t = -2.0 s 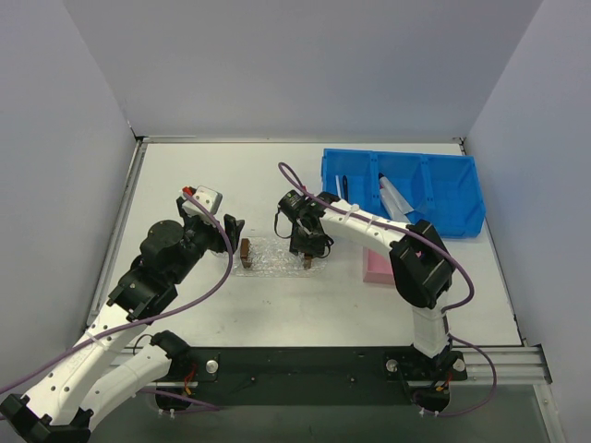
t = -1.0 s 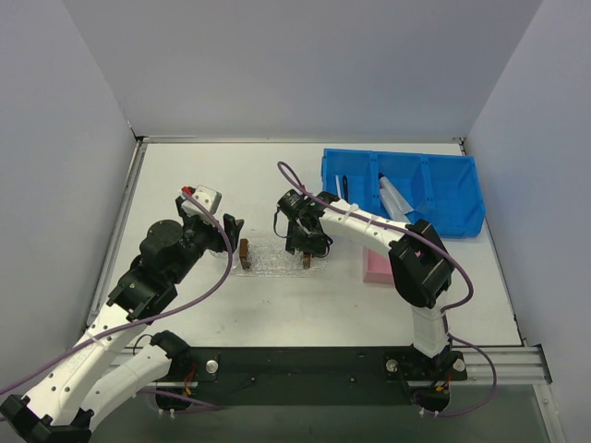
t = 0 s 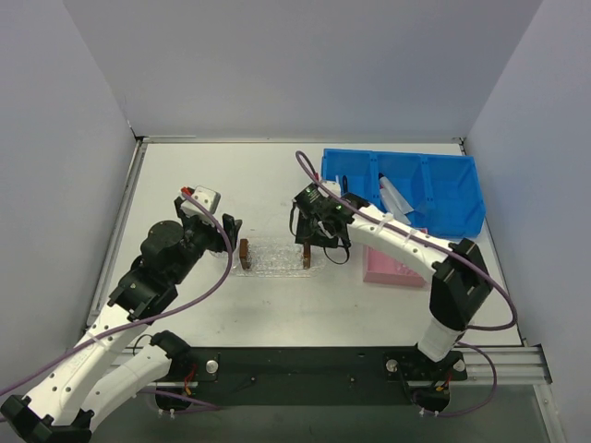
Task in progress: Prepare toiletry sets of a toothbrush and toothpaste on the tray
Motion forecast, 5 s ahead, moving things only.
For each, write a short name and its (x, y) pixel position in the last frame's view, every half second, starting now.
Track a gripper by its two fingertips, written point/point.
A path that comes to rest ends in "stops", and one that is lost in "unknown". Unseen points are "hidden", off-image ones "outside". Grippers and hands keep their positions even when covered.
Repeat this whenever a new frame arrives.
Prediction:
clear plastic cup: (409, 258) (409, 258) (409, 258) (409, 258) (409, 258) (410, 257) (409, 251) (405, 243) (389, 237) (349, 243) (327, 248)
robot's right gripper: (302, 242)/(320, 244) (395, 220)/(408, 224) (396, 245)/(406, 247) (395, 246)/(403, 247) (397, 251)/(401, 252) (397, 251)/(401, 252) (399, 246)/(403, 246) (397, 239)/(401, 238) (382, 227)/(386, 227) (335, 238)/(339, 236) (318, 242)/(321, 241)

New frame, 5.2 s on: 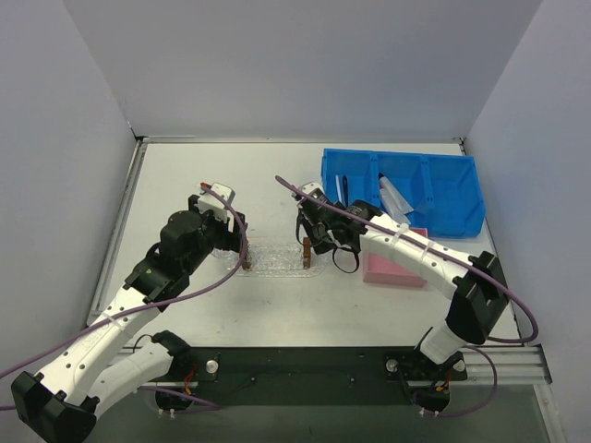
robot's right gripper: (317, 246)/(320, 244) (314, 248)/(317, 246) (313, 251)/(316, 249) (313, 250)/(316, 249) (314, 251)/(317, 250) (313, 252)/(318, 249) (311, 252)/(319, 248) (313, 246)/(322, 242) (329, 240)/(333, 239) (322, 244)/(326, 244) (316, 248)/(319, 247)

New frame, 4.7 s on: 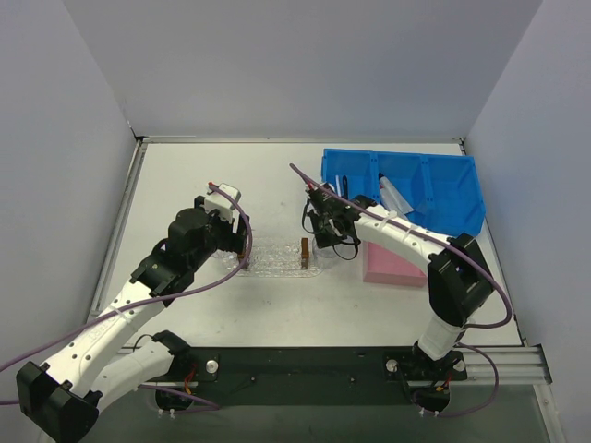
robot's right gripper: (319, 246)/(322, 245) (315, 249)/(318, 248) (314, 248)/(316, 247) (312, 248)/(316, 247) (312, 248)/(315, 248) (311, 248)/(314, 247) (311, 248)/(315, 247) (314, 242)/(319, 241) (336, 223)/(343, 222) (349, 192)/(356, 191) (345, 190)/(351, 190)

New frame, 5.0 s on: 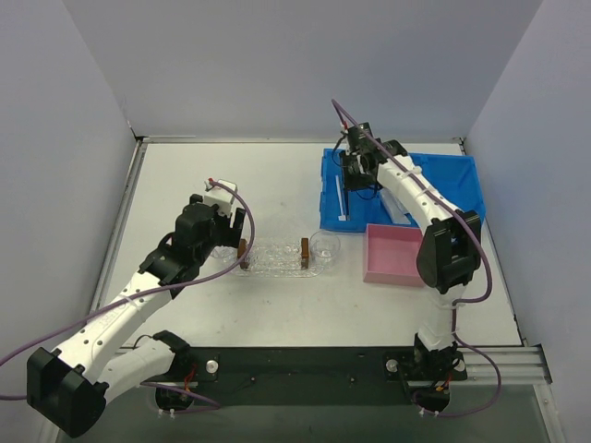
white toothpaste tube with red cap: (393, 204) (393, 204) (393, 204) (393, 204) (392, 203) (392, 203) (393, 202) (395, 202) (396, 200) (385, 192) (351, 219)
robot's left gripper: (212, 214)/(239, 223) (211, 214)/(237, 222) (211, 215)/(238, 223) (211, 216)/(237, 224) (212, 216)/(238, 225) (213, 216)/(239, 225) (213, 216)/(239, 225) (213, 216)/(239, 225) (212, 215)/(239, 224) (228, 204)/(254, 211) (277, 192)/(295, 201)
robot's right gripper: (346, 190)/(353, 189) (396, 178)/(406, 180) (384, 201)/(395, 201) (384, 203)/(396, 201) (384, 203)/(394, 200) (385, 206)/(395, 204) (388, 208)/(394, 206) (391, 208)/(394, 207) (396, 201)/(399, 200) (399, 188)/(403, 187) (348, 223)/(351, 221)

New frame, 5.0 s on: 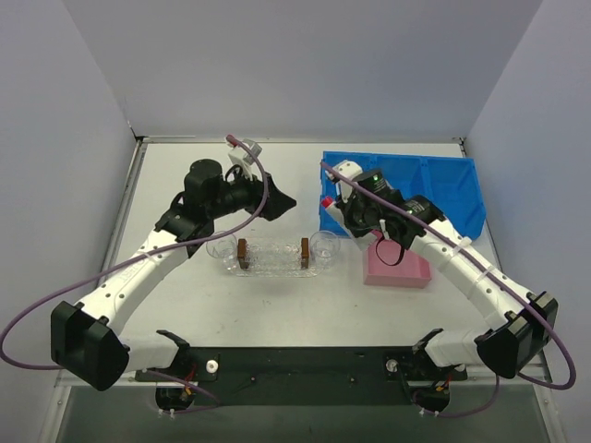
white toothpaste tube with red cap: (348, 222) (323, 235) (320, 233) (312, 230) (312, 231) (323, 238) (321, 252) (317, 255) (314, 253) (308, 240) (300, 222)
robot's left gripper: (278, 192)/(295, 201) (294, 209)/(306, 214) (299, 216)/(310, 219) (306, 221)/(313, 223) (309, 223)/(314, 225) (310, 226)/(315, 228) (310, 238)/(311, 244) (312, 245)/(311, 253) (311, 245)/(311, 253) (293, 226)/(296, 234) (282, 210)/(284, 215)
robot's right gripper: (347, 224)/(350, 222) (323, 239)/(326, 236) (322, 235)/(325, 232) (319, 236)/(322, 233) (321, 235)/(324, 232) (320, 236)/(336, 221) (317, 260)/(330, 244) (311, 271)/(320, 259) (312, 270)/(316, 265) (334, 250)/(349, 238) (327, 245)/(336, 236)

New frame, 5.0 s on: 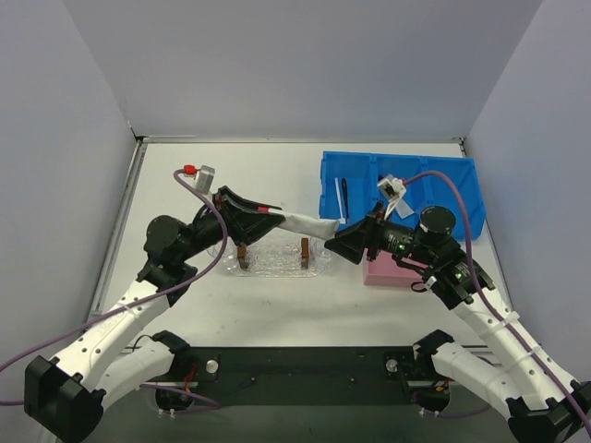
white toothpaste tube with red cap: (299, 221) (299, 222) (300, 226) (305, 239) (311, 267) (306, 288) (301, 293) (300, 294) (297, 286) (296, 278) (296, 278)
robot's left gripper: (281, 209)/(284, 215) (281, 210)/(283, 215) (281, 211)/(283, 216) (269, 215)/(282, 231) (278, 227)/(285, 252) (308, 264)/(305, 289) (315, 288)/(311, 301) (314, 290)/(313, 295) (313, 279)/(312, 285) (311, 271)/(311, 277) (311, 271)/(311, 277)
robot's right gripper: (326, 242)/(335, 234) (325, 231)/(328, 226) (325, 231)/(326, 230) (333, 244)/(335, 242) (336, 261)/(338, 259) (319, 274)/(320, 272) (312, 277)/(313, 275) (312, 275)/(315, 271) (306, 268)/(313, 258) (304, 266)/(310, 259) (304, 262)/(306, 259)

